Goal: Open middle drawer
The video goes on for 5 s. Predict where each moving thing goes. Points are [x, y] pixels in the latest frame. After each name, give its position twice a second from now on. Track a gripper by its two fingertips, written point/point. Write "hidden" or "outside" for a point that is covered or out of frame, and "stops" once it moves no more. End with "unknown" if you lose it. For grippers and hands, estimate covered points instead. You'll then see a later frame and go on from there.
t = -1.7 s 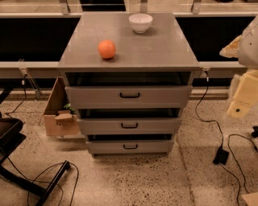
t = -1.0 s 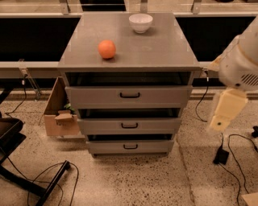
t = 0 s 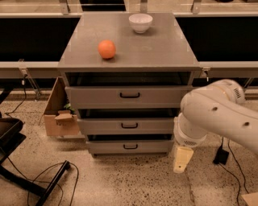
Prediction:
grey drawer with black handle: [129, 117] [129, 117] [129, 117] [129, 117] [129, 117] [129, 117] [129, 117] [129, 117] [129, 117] [129, 118] [129, 123]
robot gripper: [175, 119]/[177, 172] [172, 123]/[173, 173] [169, 125]/[170, 172] [166, 126]/[167, 169] [166, 121]/[167, 158] [167, 116]/[168, 152] [165, 114]/[166, 147] [162, 113]/[163, 145] [161, 116]/[161, 140] [161, 121]/[161, 135] [162, 126]/[162, 134]

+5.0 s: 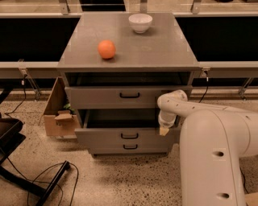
grey drawer with black handle: [129, 123] [129, 121] [129, 120] [129, 119] [129, 119] [129, 123] [130, 125] [130, 127] [129, 128] [130, 130] [130, 131]
robot gripper: [162, 126]/[162, 134] [162, 122]/[162, 138] [161, 118]/[161, 142] [160, 115]/[161, 144] [160, 117]/[160, 142] [163, 125]/[163, 137] [164, 129]/[165, 137] [165, 131]/[166, 140] [166, 134]/[166, 143] [167, 137]/[168, 146] [168, 138]/[168, 147]

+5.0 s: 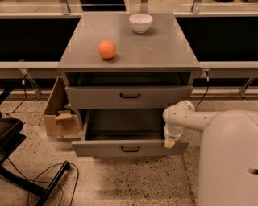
grey drawer with black handle: [130, 131] [130, 132] [130, 133] [130, 133] [130, 133] [130, 134] [130, 134] [130, 137] [130, 140] stops
robot gripper: [168, 138]/[168, 147] [168, 140]/[169, 149] [169, 141]/[169, 150] [169, 138]/[169, 153] [168, 129]/[168, 162] [168, 135]/[168, 166] [168, 140]/[168, 169] [170, 151]/[170, 163] [171, 156]/[171, 165] stops

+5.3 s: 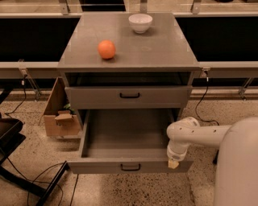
grey drawer with black handle: [130, 142] [130, 143] [131, 145] [130, 146] [130, 147] [130, 149] [131, 151] [131, 152] stops
robot gripper: [171, 158]/[172, 167] [172, 160]/[173, 169] [173, 162]/[174, 171] [174, 164]/[175, 173] [175, 165]/[176, 173] [176, 168]/[178, 176] [179, 171]/[181, 179] [179, 173]/[182, 182] [181, 175]/[183, 184] [185, 179]/[187, 189] [194, 189]/[196, 200]

